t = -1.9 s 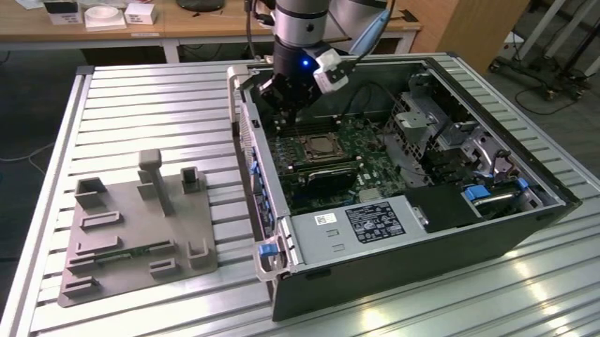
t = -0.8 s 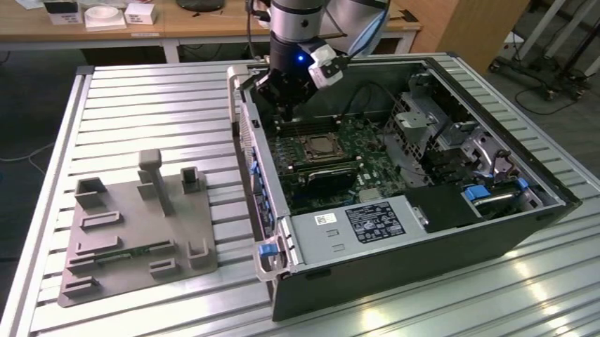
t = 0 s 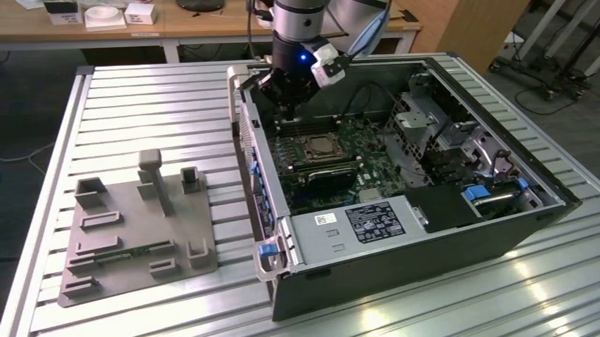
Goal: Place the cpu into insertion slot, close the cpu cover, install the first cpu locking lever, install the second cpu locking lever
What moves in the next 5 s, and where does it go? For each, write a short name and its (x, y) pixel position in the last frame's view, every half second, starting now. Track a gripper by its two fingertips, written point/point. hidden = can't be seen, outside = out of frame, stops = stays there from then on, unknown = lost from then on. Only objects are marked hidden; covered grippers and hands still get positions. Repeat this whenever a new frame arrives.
metal CPU locking lever: (296, 130) (297, 129) (299, 128) (302, 127) (305, 128) (307, 128) (310, 128) stops
gripper: (290, 120)/(290, 120) (293, 119)/(293, 119) (297, 119)/(297, 119) (302, 118)/(302, 118) (308, 118)/(307, 118) (312, 118)/(312, 118) (315, 118)/(315, 118) stops

